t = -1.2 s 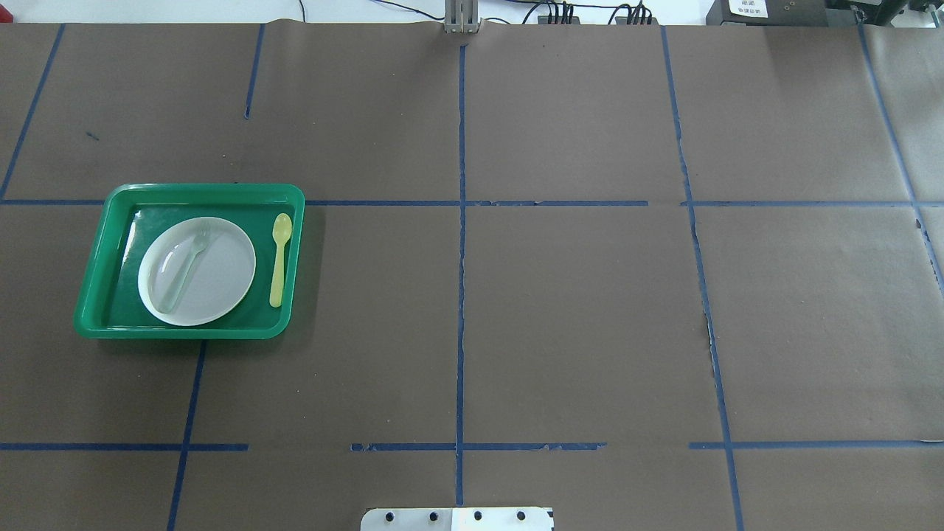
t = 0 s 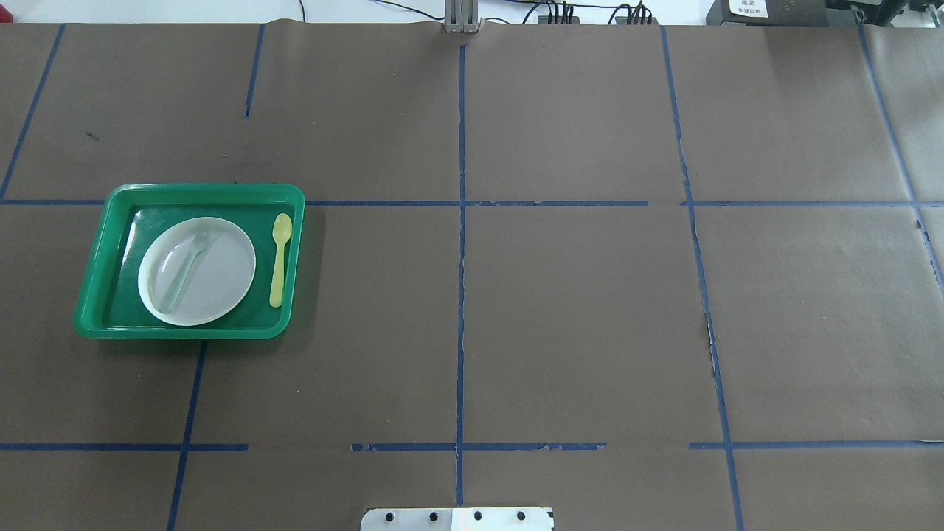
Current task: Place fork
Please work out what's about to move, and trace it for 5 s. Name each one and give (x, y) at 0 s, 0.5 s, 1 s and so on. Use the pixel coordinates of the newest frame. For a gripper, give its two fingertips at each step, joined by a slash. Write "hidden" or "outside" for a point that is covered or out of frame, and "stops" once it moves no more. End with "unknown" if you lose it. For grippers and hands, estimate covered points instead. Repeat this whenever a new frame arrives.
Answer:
pale green plastic fork: (186, 271) (186, 271) (186, 271) (186, 271) (186, 271) (186, 271) (186, 271) (184, 270) (180, 266) (176, 261) (165, 256)
robot's left gripper: outside outside (16, 186)/(69, 203) (103, 226)/(153, 238) (148, 257)/(192, 266) (163, 271)/(192, 277) (166, 272)/(192, 278) (171, 273)/(188, 277) (173, 274)/(185, 277) (176, 273)/(186, 275) (155, 261)/(164, 262)

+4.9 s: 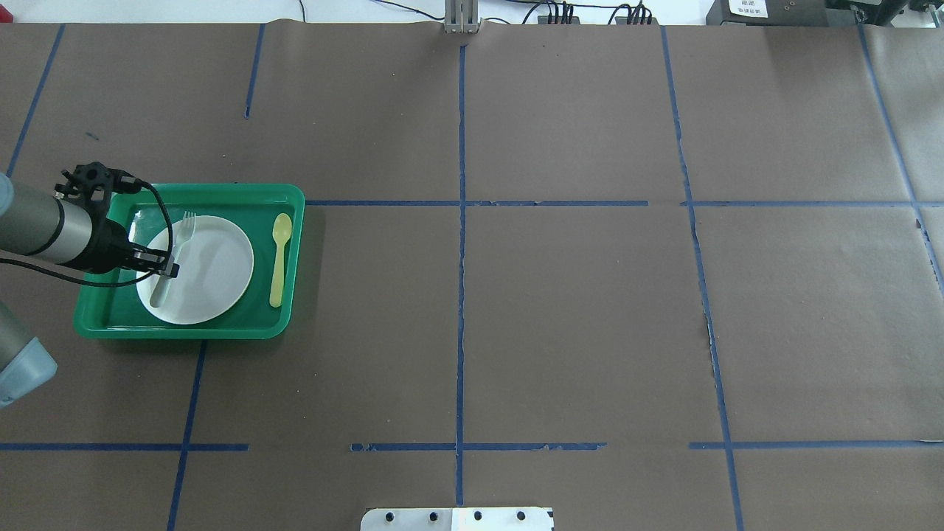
pale green plastic fork: (173, 258) (147, 252) (121, 246) (112, 246) (125, 254) stops
robot's left gripper: (167, 270)/(177, 271) (111, 250)/(122, 250) (98, 257)/(108, 257) (102, 256)/(112, 255) (90, 254)/(122, 254) (58, 253)/(109, 253) outside outside outside stops

